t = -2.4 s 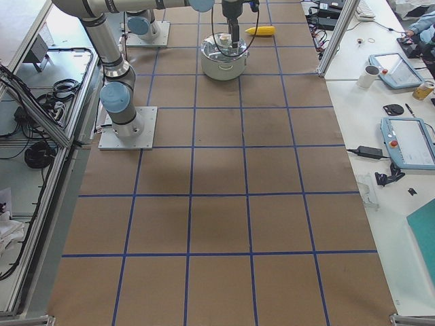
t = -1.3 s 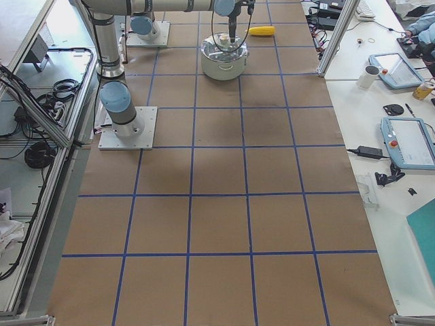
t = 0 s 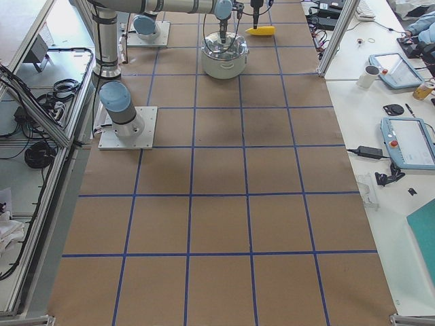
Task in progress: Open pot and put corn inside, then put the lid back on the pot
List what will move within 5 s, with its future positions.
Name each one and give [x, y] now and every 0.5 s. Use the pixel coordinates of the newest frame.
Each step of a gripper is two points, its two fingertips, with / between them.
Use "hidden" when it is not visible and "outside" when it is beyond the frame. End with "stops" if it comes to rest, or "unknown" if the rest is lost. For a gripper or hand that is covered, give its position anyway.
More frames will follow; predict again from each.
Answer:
glass pot lid: [224, 45] [232, 43] [238, 51] [243, 66] stops
yellow corn cob: [260, 31] [260, 31] [260, 29] [260, 25] [258, 6] [246, 17] [232, 32] [224, 44] [223, 49] [223, 54] [223, 55]
robot's left gripper: [254, 21]/[254, 29] [254, 27]/[254, 35] [256, 33]/[256, 37] [257, 25]/[257, 28] [251, 12]/[252, 15] [242, 20]/[243, 23] [224, 39]/[224, 42] [217, 45]/[217, 49] [219, 50]/[219, 54] [220, 47]/[219, 55] [221, 30]/[221, 41]
robot's right gripper: [225, 37]/[224, 43] [231, 31]/[230, 37] [241, 41]/[241, 49] [244, 55]/[245, 63] stops

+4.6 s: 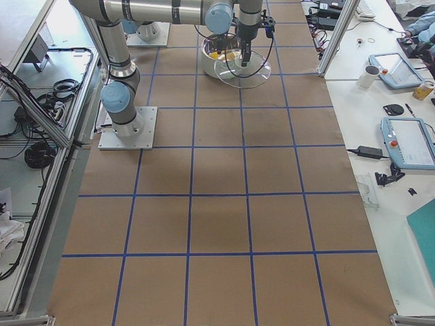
glass pot lid: [243, 69] [242, 66] [238, 52] [231, 42] [226, 41] [223, 41] [223, 43] [223, 44] stops
robot's left gripper: [220, 44]/[219, 54] [225, 22]/[225, 32] outside/[242, 4] outside outside outside stops
robot's right gripper: [243, 57]/[244, 65] [243, 54]/[244, 62] [239, 41]/[239, 48] [231, 32]/[231, 38] [224, 31]/[223, 37] [223, 32]/[223, 39] [223, 34]/[223, 40] [224, 35]/[224, 41] [224, 36]/[224, 42] stops

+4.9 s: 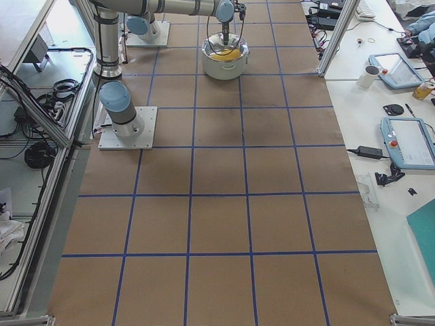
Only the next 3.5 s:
robot's right gripper: [226, 39]/[226, 45] [227, 36]/[227, 45] [237, 34]/[238, 46] [239, 39]/[242, 52] stops

